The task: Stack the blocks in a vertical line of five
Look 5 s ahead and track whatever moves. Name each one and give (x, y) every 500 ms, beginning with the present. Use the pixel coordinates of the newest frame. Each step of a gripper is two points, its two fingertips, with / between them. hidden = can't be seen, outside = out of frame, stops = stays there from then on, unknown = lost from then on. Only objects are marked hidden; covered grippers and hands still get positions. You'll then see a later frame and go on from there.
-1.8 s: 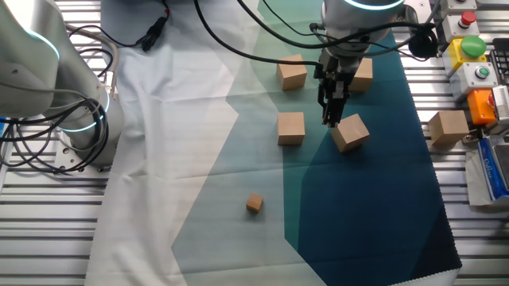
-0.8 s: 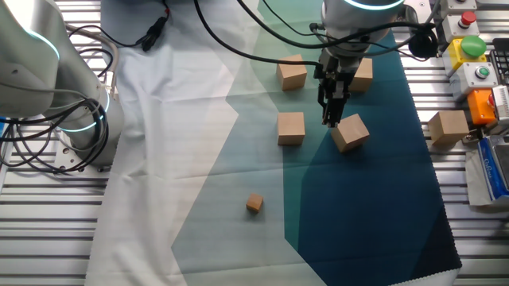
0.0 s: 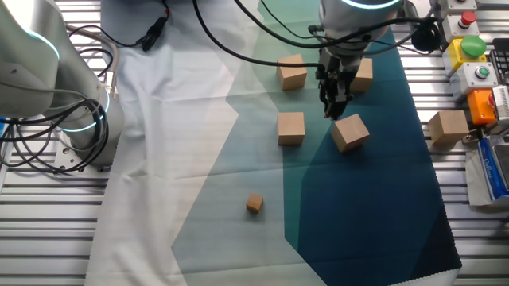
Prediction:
gripper: (323, 85)/(330, 116) (328, 98)/(331, 109) (335, 109)/(335, 109) (344, 111)/(344, 111) (352, 115)/(352, 115) (353, 115)/(353, 115) (357, 113)/(358, 117) (356, 105)/(361, 119) (356, 100)/(367, 131) (354, 102)/(367, 136) (353, 104)/(367, 138)

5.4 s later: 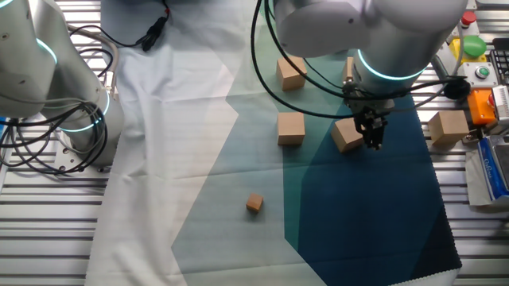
gripper: (349, 103)/(366, 142) (348, 104)/(364, 142) (345, 112)/(358, 143) (346, 112)/(357, 143) (348, 112)/(357, 143) (347, 112)/(356, 143) (347, 112)/(357, 143) (349, 117)/(359, 148) stops

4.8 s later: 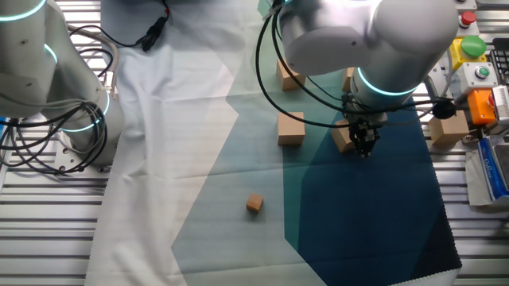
large wooden cube: (350, 133) (350, 133) (349, 134) (347, 129) (345, 125) (345, 123) (342, 122) (340, 118) stops
gripper: (348, 118)/(357, 149) (349, 119)/(356, 149) (350, 123)/(354, 145) (349, 118)/(352, 140) (346, 110)/(349, 134) (349, 108)/(353, 132) (345, 106)/(348, 130) stops

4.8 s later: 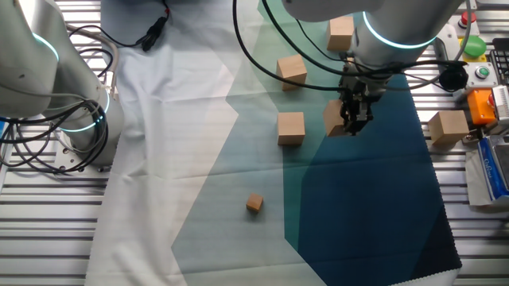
large wooden cube: (340, 118) (339, 118) (339, 118) (335, 118) (329, 119) (327, 118) (327, 118) (326, 118) (318, 118) (303, 118) (297, 118)
gripper: (343, 103)/(346, 127) (343, 103)/(346, 127) (343, 103)/(346, 127) (342, 103)/(344, 128) (331, 103)/(334, 128) (330, 103)/(333, 128) (330, 103)/(333, 128) (329, 104)/(334, 128) (323, 104)/(327, 128) (309, 103)/(311, 127) (298, 103)/(299, 127)

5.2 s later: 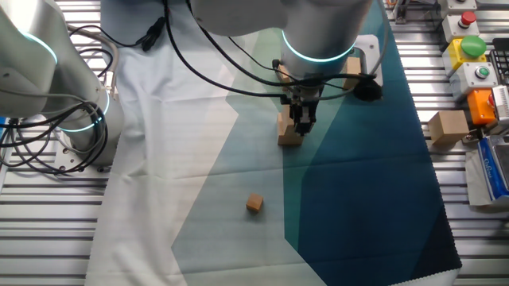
gripper: (298, 103)/(299, 127) (297, 102)/(298, 126) (296, 102)/(297, 125) (294, 103)/(294, 127) (294, 104)/(295, 127) (293, 104)/(294, 128) (293, 104)/(293, 128) (293, 104)/(294, 128) (292, 104)/(294, 128) (293, 100)/(296, 130) (302, 88)/(307, 121)

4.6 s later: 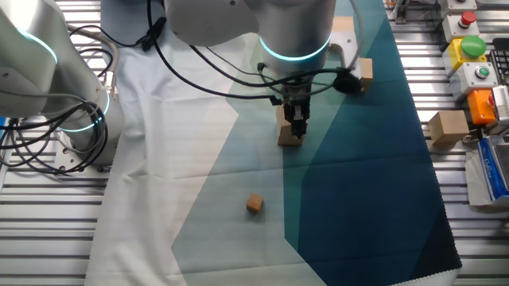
gripper: (294, 99)/(298, 130) (307, 84)/(313, 117) (332, 71)/(335, 101) (346, 82)/(347, 91) (346, 87)/(346, 87) stops

